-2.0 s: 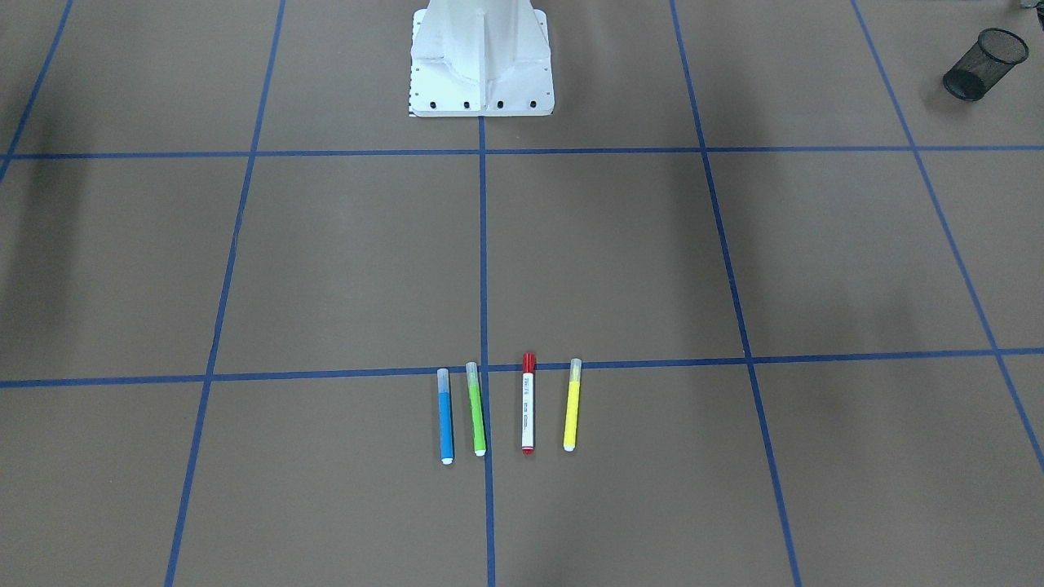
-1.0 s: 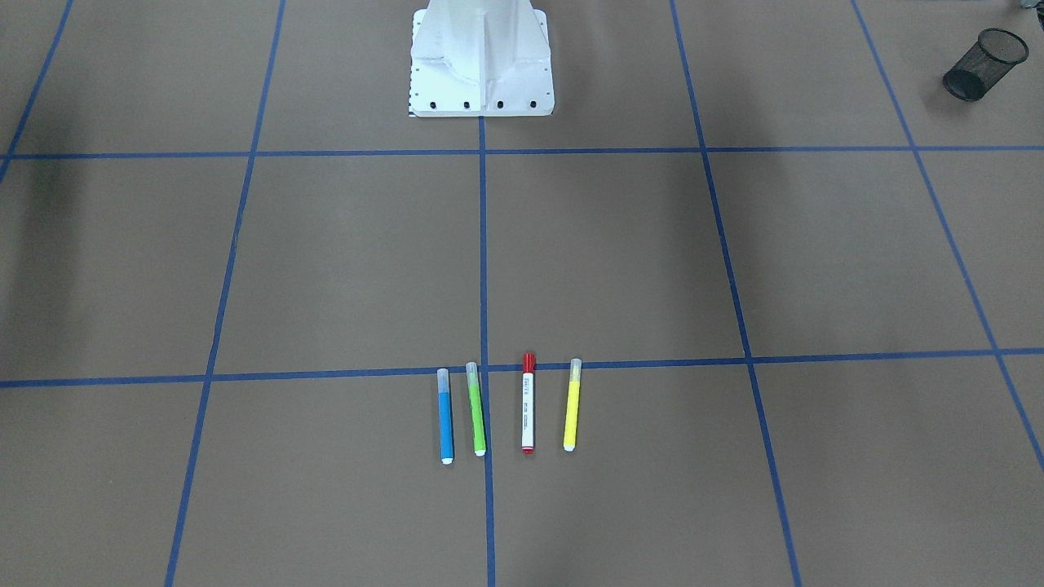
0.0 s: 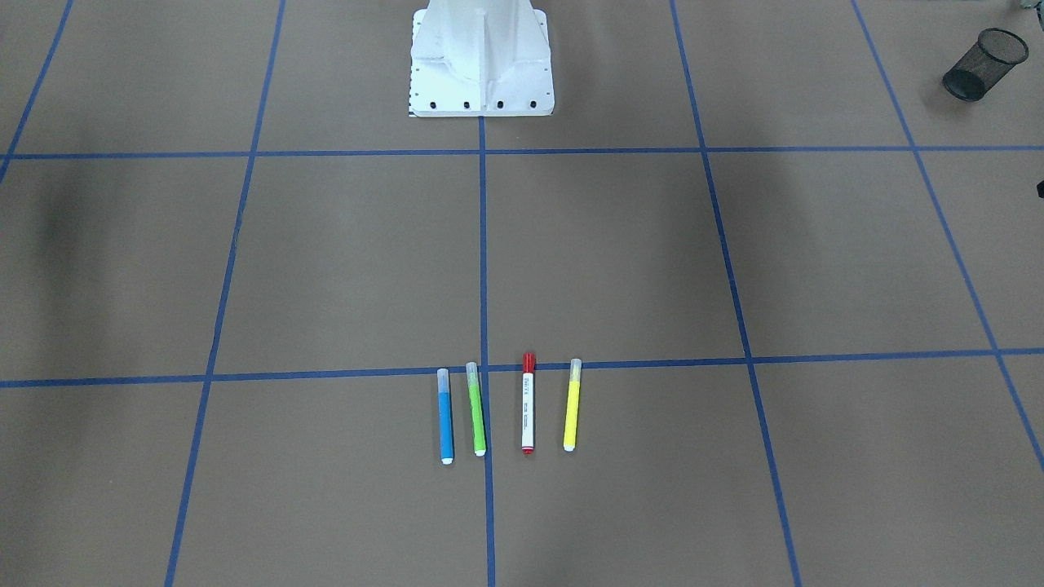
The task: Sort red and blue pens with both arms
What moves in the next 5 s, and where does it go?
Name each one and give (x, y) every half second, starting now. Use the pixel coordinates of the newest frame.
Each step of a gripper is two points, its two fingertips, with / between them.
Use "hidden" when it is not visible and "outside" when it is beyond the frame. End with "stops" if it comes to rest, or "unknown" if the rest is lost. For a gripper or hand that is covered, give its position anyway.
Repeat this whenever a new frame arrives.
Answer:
robot's left gripper: outside (1022, 240)/(952, 215) (847, 271)/(784, 249) (704, 295)/(643, 281) (621, 326)/(559, 325) (568, 361)/(508, 365) (562, 354)/(510, 353) (551, 351)/(508, 350) (552, 353)/(514, 352) (548, 349)/(513, 348) (542, 350)/(514, 349)
robot's right gripper: outside (25, 295)/outside (167, 315)/(93, 337) (242, 335)/(172, 347) (255, 339)/(187, 347) stops

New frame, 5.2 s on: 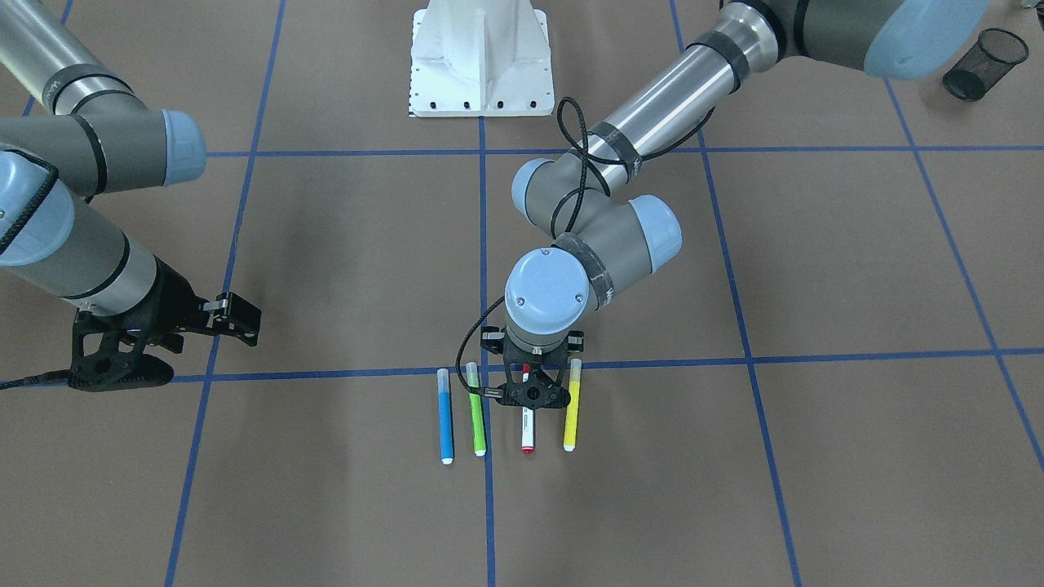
red and white marker pen: (528, 403) (528, 403) (528, 403) (522, 399) (510, 392) (613, 315) (725, 233) (843, 151) (985, 69) hidden hidden
robot's left gripper: (542, 351)/(515, 350) (542, 354)/(517, 353) (539, 356)/(519, 355) (533, 355)/(522, 354) (520, 343)/(508, 342) (560, 287)/(548, 285) (682, 184)/(669, 180) (865, 109)/(852, 105) (1016, 23)/(1003, 19) outside outside

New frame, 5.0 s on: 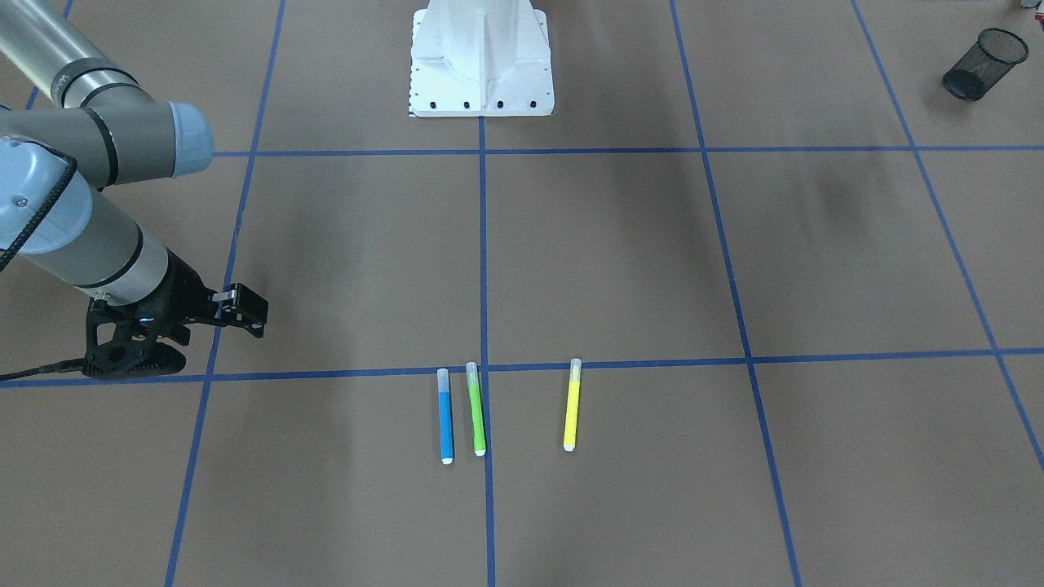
red and white marker pen: hidden hidden hidden (1025, 6) (1021, 10) (1004, 36) (993, 52) stops
robot's left gripper: outside outside outside outside outside outside outside outside outside/(996, 24) outside/(1006, 67) outside/(1018, 87)
robot's right gripper: (260, 331)/(193, 340) (263, 328)/(197, 337) (263, 325)/(198, 335) (266, 323)/(200, 333) (268, 321)/(203, 331) (266, 321)/(201, 331) (266, 321)/(201, 330) (263, 325)/(197, 333) (262, 327)/(196, 336) (267, 327)/(200, 336) (299, 334)/(233, 339)

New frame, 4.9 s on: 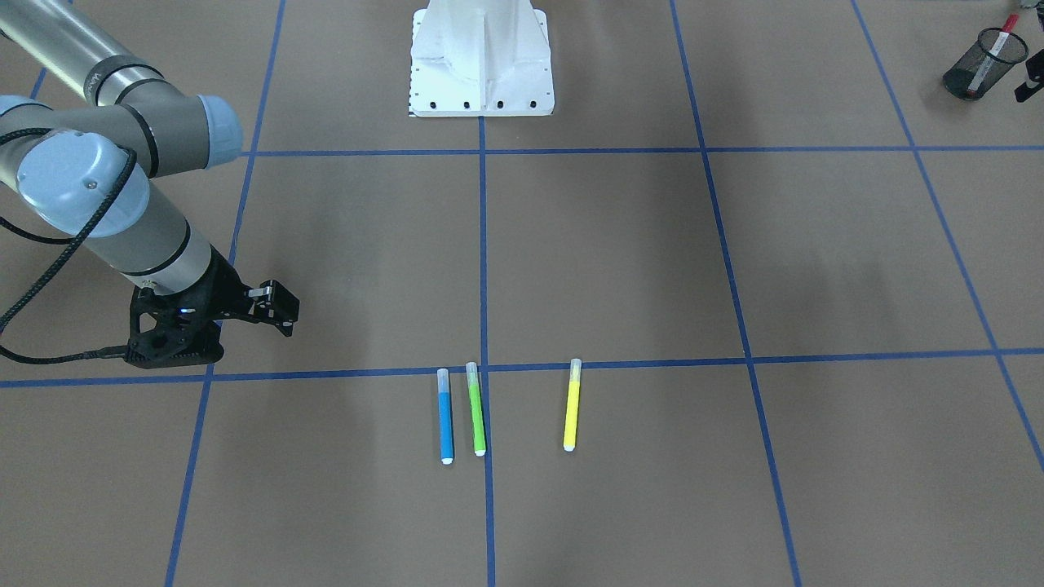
robot's right gripper: (287, 330)/(221, 337) (357, 350)/(293, 347) (429, 365)/(368, 355) (442, 372)/(394, 364) (451, 381)/(413, 377) (454, 375)/(425, 372) stops

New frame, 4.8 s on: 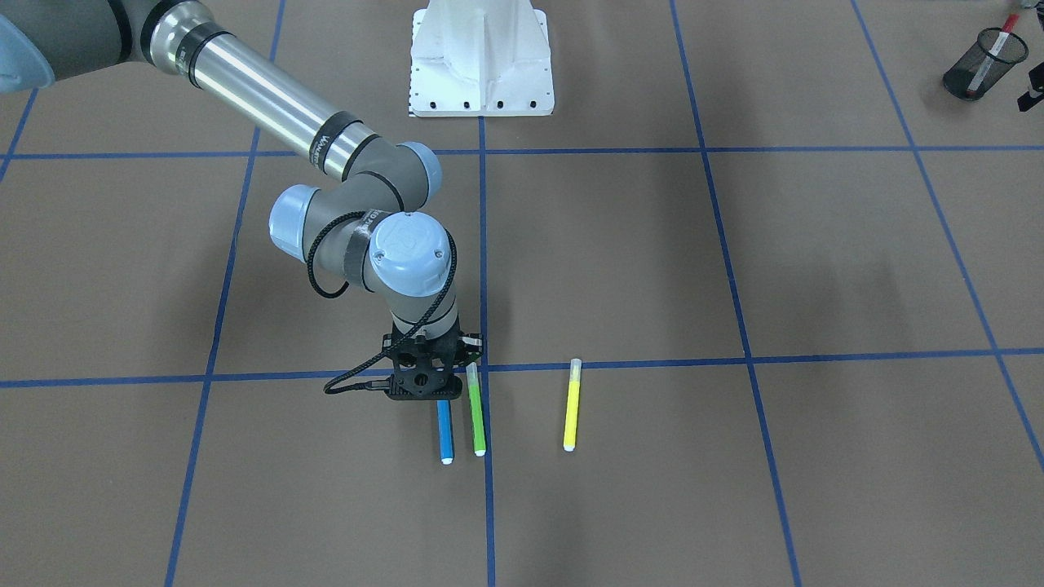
blue marker pen: (445, 416) (439, 417) (434, 417) (416, 415) (398, 413) (289, 355) (173, 293) (113, 261) hidden hidden hidden
robot's left gripper: outside/(1020, 92) outside/(1020, 92) outside/(1020, 92) outside/(1020, 92) outside/(1020, 94) outside/(1023, 100) outside/(1025, 102) outside/(1029, 112) stops
robot's right gripper: (449, 369)/(432, 370) (446, 372)/(427, 373) (442, 373)/(431, 374) (439, 378)/(428, 379) (406, 364)/(394, 366) (323, 327)/(311, 329) (192, 257)/(179, 260) (47, 191)/(34, 194) outside outside outside

